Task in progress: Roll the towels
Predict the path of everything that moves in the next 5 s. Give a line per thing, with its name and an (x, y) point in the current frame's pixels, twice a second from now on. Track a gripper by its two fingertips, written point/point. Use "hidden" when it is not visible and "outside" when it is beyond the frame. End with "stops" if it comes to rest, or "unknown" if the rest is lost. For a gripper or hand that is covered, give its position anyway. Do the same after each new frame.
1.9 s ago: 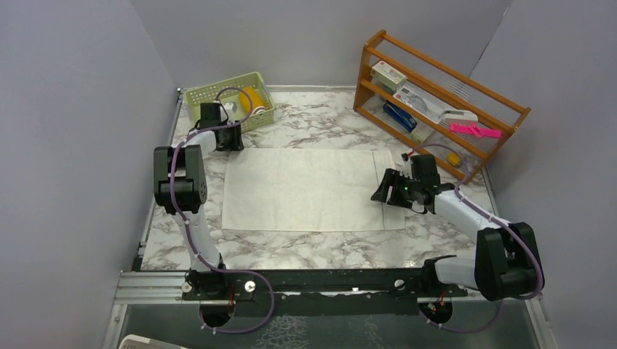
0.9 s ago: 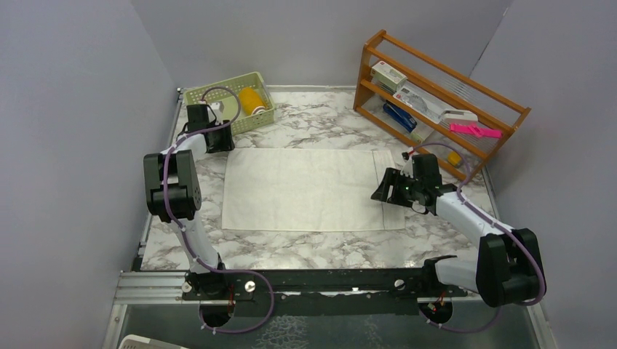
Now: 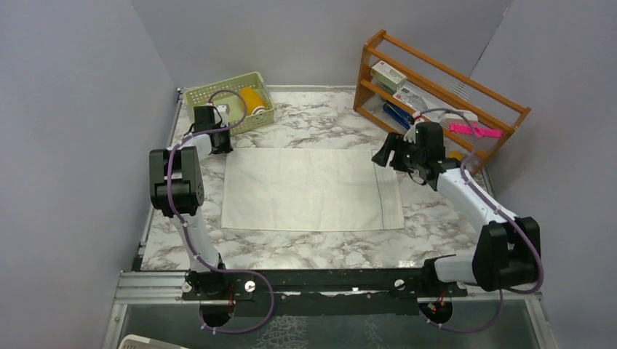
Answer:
white towel: (311, 189) (311, 189) (311, 189) (311, 189) (311, 189) (311, 189) (311, 188) (311, 188) (311, 187) (311, 186) (314, 165)
robot's left gripper: (230, 149)/(231, 149) (230, 149)/(230, 149) (230, 149)/(230, 149) (230, 150)/(230, 150) (230, 149)/(231, 149) (231, 149)/(231, 149) (231, 148)/(231, 148) (231, 148)/(231, 148) (230, 145)/(230, 145) (229, 143)/(229, 143) (225, 127)/(225, 127)
robot's right gripper: (374, 158)/(391, 162) (383, 146)/(399, 147) (386, 147)/(398, 148) (388, 152)/(398, 152) (388, 147)/(397, 147) (386, 153)/(395, 152) (385, 151)/(394, 150) (384, 148)/(393, 147) (386, 149)/(390, 149) (386, 146)/(387, 146) (391, 108)/(393, 107)

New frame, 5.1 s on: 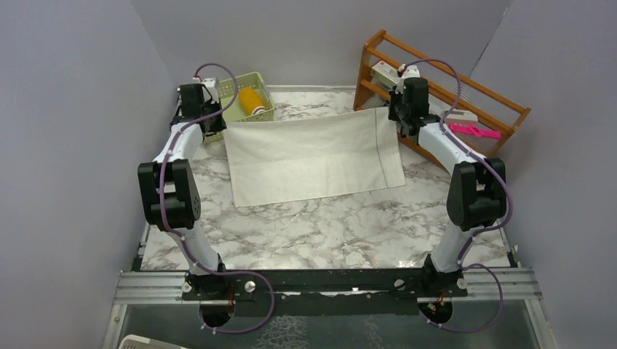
white towel: (314, 159) (319, 167) (319, 175) (319, 176) (319, 176) (319, 176) (319, 176) (315, 177) (305, 177) (286, 176) (283, 176)
robot's left gripper: (223, 123)/(224, 123) (227, 146)/(228, 146) (227, 161)/(227, 161) (231, 178)/(231, 178) (219, 179)/(238, 170) (237, 187)/(243, 183) (224, 185)/(236, 180) (234, 187)/(242, 184) (238, 187)/(238, 187) (199, 171)/(200, 170) (226, 153)/(226, 153)
robot's right gripper: (392, 107)/(393, 107) (401, 119)/(402, 119) (405, 158)/(406, 158) (408, 161)/(409, 162) (412, 160)/(423, 165) (398, 155)/(412, 159) (394, 156)/(408, 159) stops

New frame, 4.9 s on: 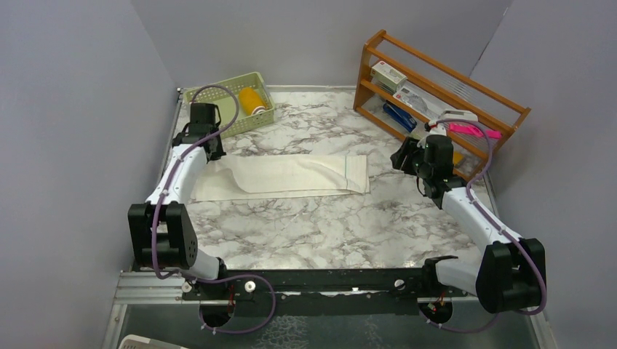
white towel: (281, 176) (290, 176) (290, 175) (280, 174) (270, 172) (269, 172) (270, 172) stops
robot's left gripper: (212, 156)/(213, 156) (264, 150)/(264, 150) (268, 156)/(268, 156) (195, 137)/(196, 137) (198, 153)/(199, 153) (187, 165)/(189, 164) (192, 172)/(195, 171) (194, 171)/(196, 170) (193, 171)/(196, 170) (195, 170)/(198, 169) (193, 181)/(196, 180)
robot's right gripper: (394, 156)/(407, 159) (391, 159)/(405, 162) (390, 159)/(404, 162) (387, 161)/(400, 164) (382, 164)/(395, 167) (369, 168)/(382, 169) (351, 178)/(363, 178) (349, 190)/(355, 190) (351, 192)/(353, 192) (354, 178)/(355, 178) (356, 176)/(357, 176)

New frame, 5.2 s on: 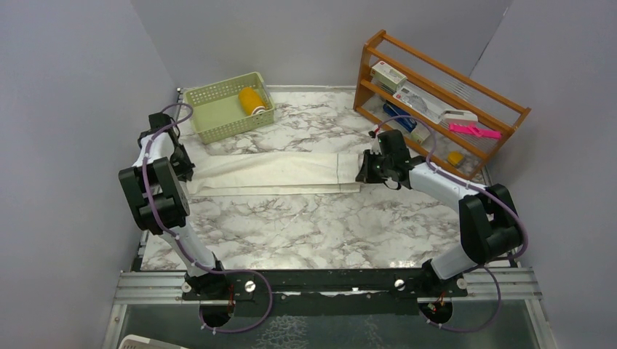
robot's left gripper: (186, 180)/(189, 179) (180, 172)/(183, 170) (184, 178)/(188, 177) (177, 187)/(193, 181) (184, 182)/(195, 176) (198, 180)/(199, 179) (198, 175)/(198, 174) (183, 163)/(183, 162) (186, 177)/(186, 177) (181, 182)/(187, 178) (186, 179)/(192, 175)

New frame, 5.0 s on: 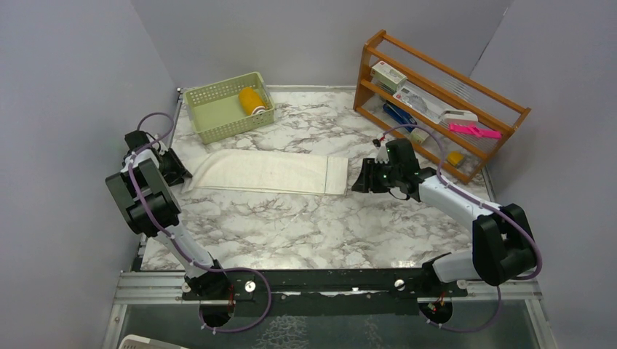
white towel: (267, 173) (267, 172) (246, 168) (262, 170) (273, 171) (277, 171) (280, 171) (283, 171) (283, 171) (287, 171) (295, 172)
robot's left gripper: (186, 179)/(191, 175) (191, 167)/(191, 166) (186, 136)/(186, 136) (250, 137)/(251, 137) (287, 153)/(287, 153) (302, 153)/(303, 153) (314, 156)/(314, 156) (314, 169)/(323, 167) (279, 127)/(284, 124) (263, 167)/(265, 166) (273, 181)/(275, 180)
robot's right gripper: (353, 188)/(362, 188) (353, 188)/(362, 188) (354, 188)/(363, 188) (355, 189)/(365, 189) (357, 191)/(367, 191) (358, 192)/(368, 192) (357, 194)/(367, 195) (357, 198)/(368, 198) (324, 178)/(334, 175) (299, 176)/(304, 175) (309, 162)/(314, 162)

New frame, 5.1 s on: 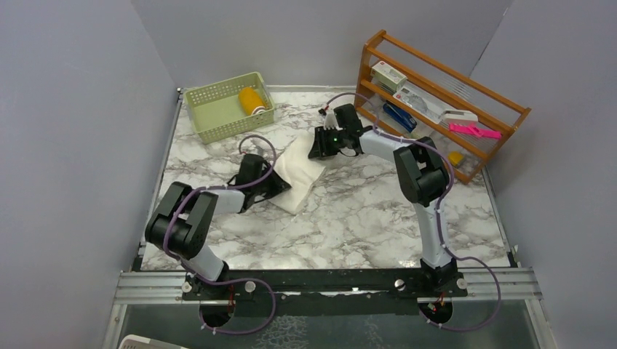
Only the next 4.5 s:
white towel: (297, 173) (312, 175) (312, 174) (312, 174) (312, 174) (312, 174) (311, 172) (304, 173) stops
robot's left gripper: (288, 187)/(289, 186) (319, 191)/(320, 190) (278, 149)/(290, 144) (264, 180)/(276, 173) (267, 190)/(278, 183) (268, 190)/(279, 183) (271, 190)/(282, 184) (275, 180)/(285, 178) (279, 185)/(288, 182) (289, 188)/(295, 186)
robot's right gripper: (309, 158)/(314, 157) (301, 152)/(307, 150) (313, 121)/(331, 111) (294, 209)/(302, 184) (311, 217)/(309, 189) (317, 214)/(315, 199) (314, 207)/(314, 206) (296, 205)/(296, 204) (294, 200)/(294, 200) (299, 199)/(299, 199)

